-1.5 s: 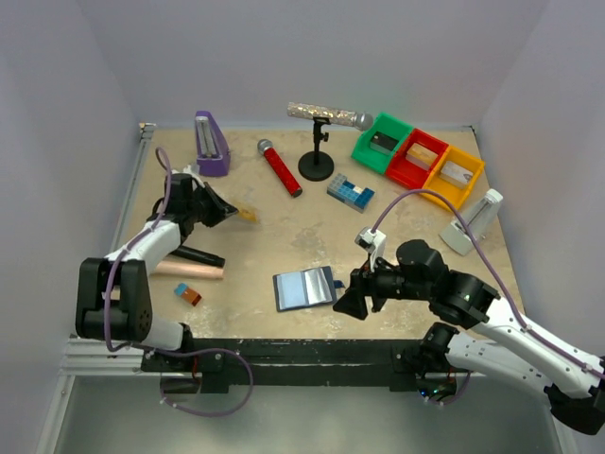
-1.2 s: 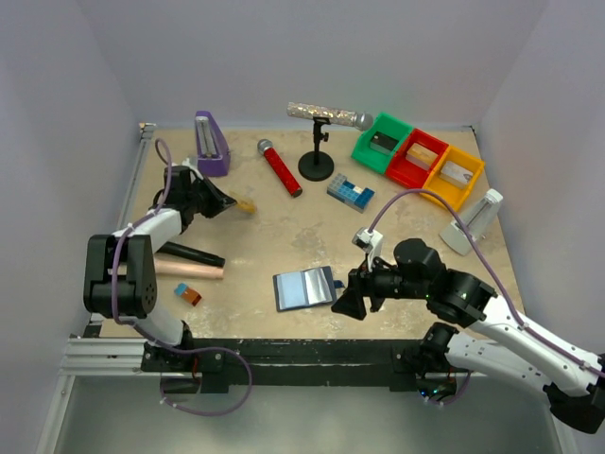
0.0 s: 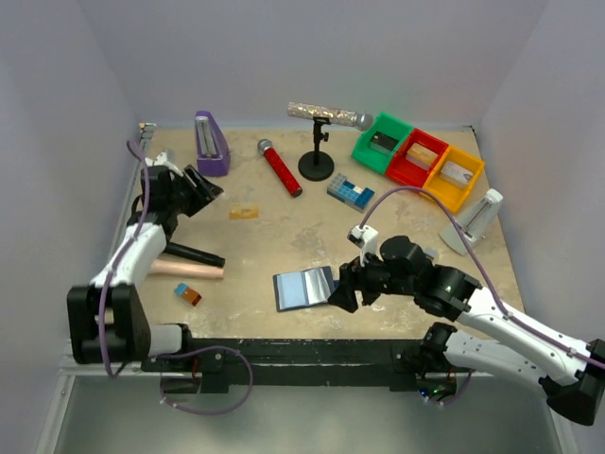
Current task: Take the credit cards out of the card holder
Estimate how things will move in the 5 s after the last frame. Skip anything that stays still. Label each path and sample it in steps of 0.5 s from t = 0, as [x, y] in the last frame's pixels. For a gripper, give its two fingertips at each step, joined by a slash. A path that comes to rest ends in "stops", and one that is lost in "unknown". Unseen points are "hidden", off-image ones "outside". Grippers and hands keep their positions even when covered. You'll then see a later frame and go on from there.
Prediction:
robot's left gripper: [211, 200]/[223, 190] [267, 284]/[277, 282] [268, 295]/[282, 292] [274, 297]/[288, 294] [278, 295]/[293, 293] [279, 294]/[294, 292] [276, 296]/[291, 294] [285, 296]/[298, 294] [290, 296]/[303, 295] [292, 297]/[304, 296] [298, 294]/[311, 294]
robot's right gripper: [329, 300]/[344, 287] [331, 290]/[355, 283] [339, 289]/[355, 287] [342, 287]/[342, 287] [337, 290]/[337, 290] [337, 294]/[337, 294] stops

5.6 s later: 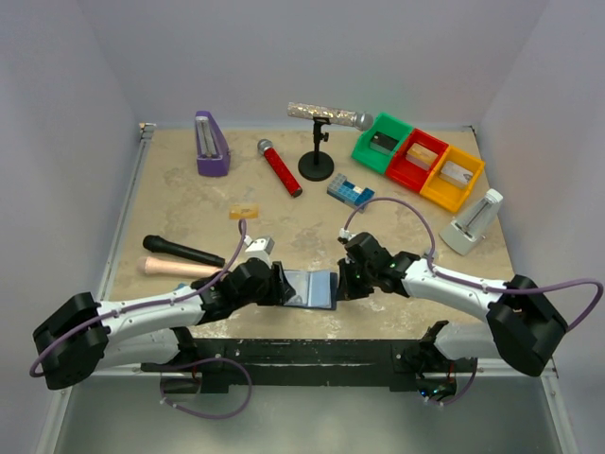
robot's left gripper: [282, 291]/[295, 291] [272, 280]/[284, 279] [291, 276]/[291, 276] [287, 286]/[287, 286] stops
robot's right gripper: [338, 298]/[338, 298] [340, 283]/[354, 281] [306, 283]/[314, 282] [297, 287]/[304, 288] [300, 292]/[308, 293] [300, 292]/[308, 293] [300, 291]/[308, 293] stops

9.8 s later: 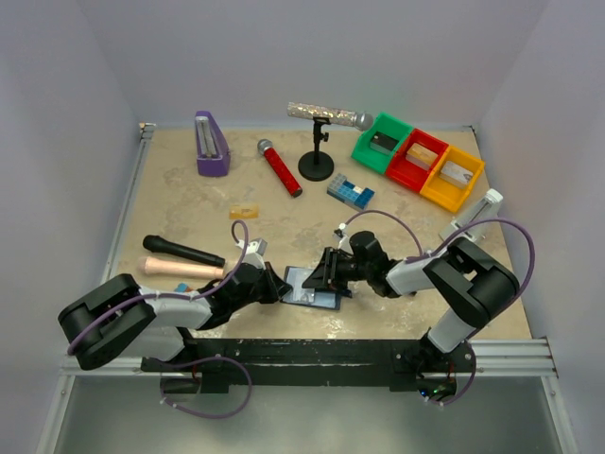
silver credit card: [302, 285] [302, 285] [302, 285] [302, 287] [301, 288] [300, 288] [300, 288] [303, 288] [310, 287] [319, 292] [316, 321]
robot's left gripper: [293, 289]/[293, 289] [292, 289]/[292, 289] [293, 291]/[293, 291] [291, 295]/[291, 295] [286, 298]/[286, 298] [288, 294]/[288, 294] [290, 292]/[290, 292] [289, 292]/[289, 292] [287, 289]/[287, 289] [272, 263]/[286, 262] [295, 284]/[297, 298]
robot's right gripper: [302, 286]/[307, 289] [302, 285]/[306, 287] [304, 285]/[308, 287] [306, 287]/[310, 288] [306, 287]/[311, 289] [306, 287]/[310, 289] [308, 288]/[309, 289] [309, 288]/[309, 288] [318, 287]/[318, 287] [327, 285]/[327, 285] [326, 317]/[326, 317]

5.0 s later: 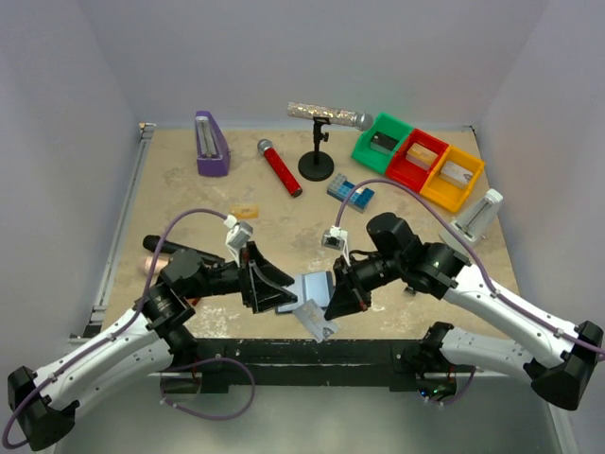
silver credit card: [316, 321] [315, 324] [313, 324] [308, 310] [299, 279] [297, 277] [297, 278] [298, 282] [297, 275] [289, 254] [273, 223]
robot's left gripper: [294, 281]/[297, 296] [301, 304]/[300, 317] [300, 311]/[300, 317] [297, 310]/[297, 310] [286, 284]/[286, 284] [284, 279]/[284, 279] [287, 279]/[286, 283] [286, 280]/[286, 282] [285, 278]/[285, 278] [278, 245]/[278, 245] [268, 217]/[268, 217]
robot's right gripper: [326, 316]/[326, 316] [324, 320]/[324, 320] [321, 320]/[321, 320] [319, 316]/[324, 303] [314, 296]/[322, 286] [307, 281]/[311, 277] [307, 280]/[307, 280] [308, 284]/[308, 284] [309, 284]/[309, 284] [324, 290]/[337, 277] [334, 300]/[350, 289]

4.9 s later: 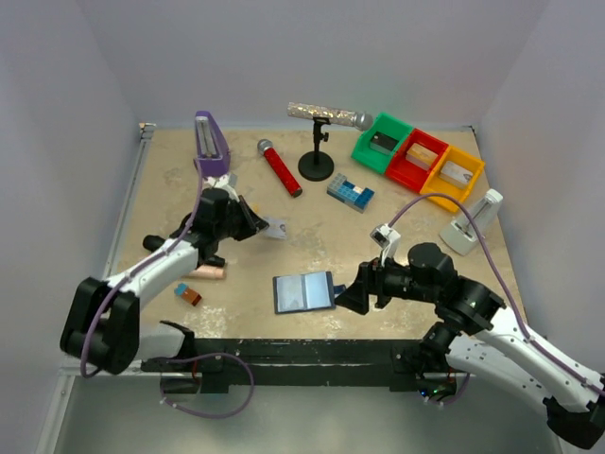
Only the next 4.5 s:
silver credit card: [271, 227] [278, 211] stops
robot's left gripper: [268, 224]/[268, 224] [274, 206]/[274, 206] [274, 205]/[274, 205] [270, 208]/[273, 206] [266, 207]/[271, 204] [258, 206]/[265, 202] [282, 259]/[291, 258] [277, 291]/[286, 290] [277, 291]/[287, 291] [280, 294]/[297, 293]
robot's right gripper: [335, 299]/[351, 288] [332, 301]/[348, 290] [328, 301]/[345, 290] [327, 301]/[343, 290] [326, 301]/[343, 290] [327, 298]/[346, 288] [338, 290]/[361, 285] [340, 287]/[355, 285] [341, 288]/[342, 288] [338, 293]/[338, 293]

